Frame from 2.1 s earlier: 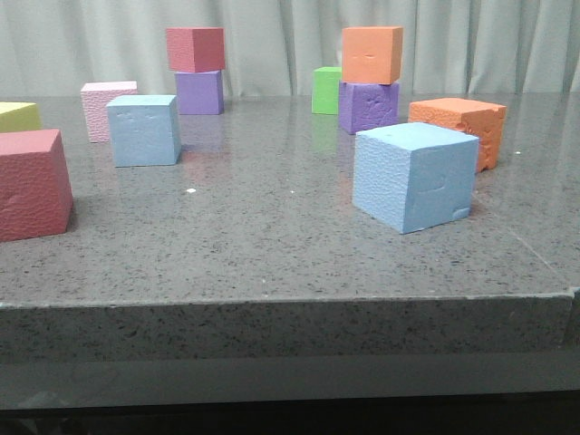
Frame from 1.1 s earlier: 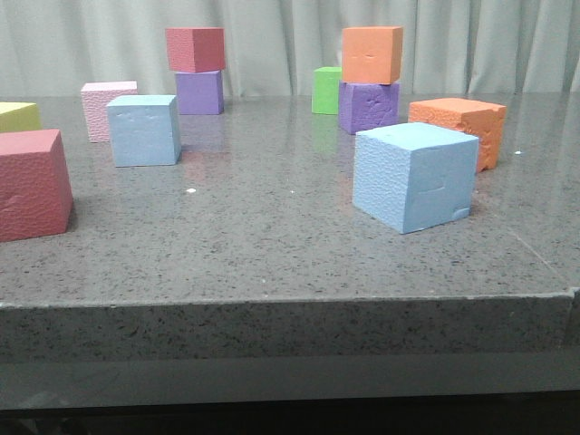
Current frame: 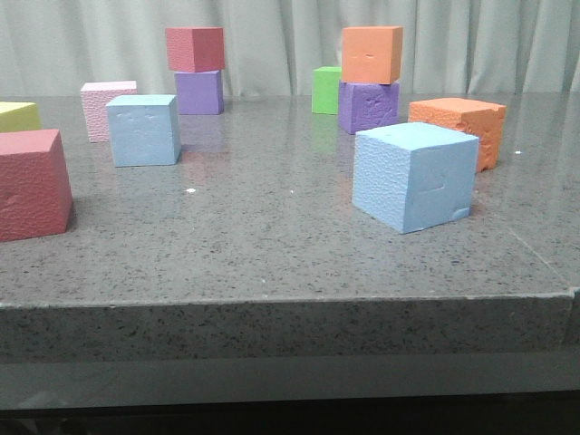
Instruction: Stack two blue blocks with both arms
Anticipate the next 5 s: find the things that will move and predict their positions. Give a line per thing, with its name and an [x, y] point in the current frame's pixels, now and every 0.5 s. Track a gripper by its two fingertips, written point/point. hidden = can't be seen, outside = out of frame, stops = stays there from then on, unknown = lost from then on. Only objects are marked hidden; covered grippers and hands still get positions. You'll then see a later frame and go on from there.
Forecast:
light blue foam block: [416, 176] [416, 176] [416, 176] [416, 176] [416, 176] [416, 176] [416, 176] [416, 176] [403, 167] [372, 146] [289, 182]
robot's right gripper: outside outside outside outside outside outside [346, 34]/[419, 44] [349, 79]/[421, 86] [342, 125]/[413, 130] [348, 104]/[404, 109] [207, 104]/[273, 108]

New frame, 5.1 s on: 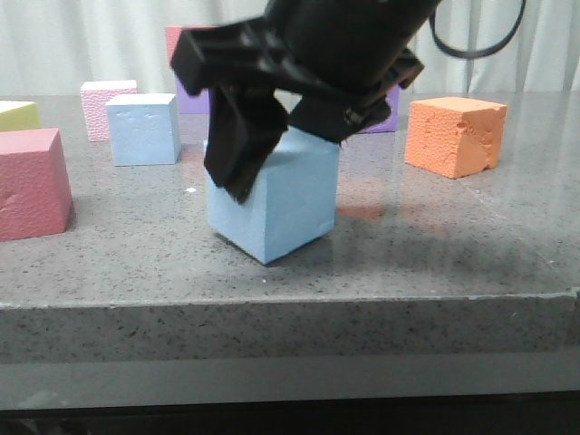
robot's left gripper: outside outside outside outside outside outside outside outside [127, 42]/[193, 37] [138, 65]/[200, 60] [148, 63]/[189, 60]
robot's right gripper: [207, 128]/[272, 129] [191, 127]/[276, 128] outside outside outside outside outside outside outside outside outside

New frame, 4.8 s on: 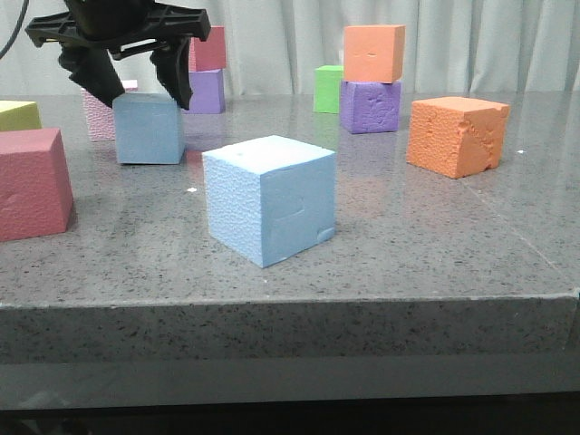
light blue foam block: [149, 129] [155, 110] [171, 51] [195, 7] [255, 54] [267, 96] [268, 100] [270, 104] stops
robot's left gripper: [145, 64]/[191, 61] [148, 40]/[187, 36] outside outside outside outside [268, 4]/outside [253, 3]/outside outside outside outside

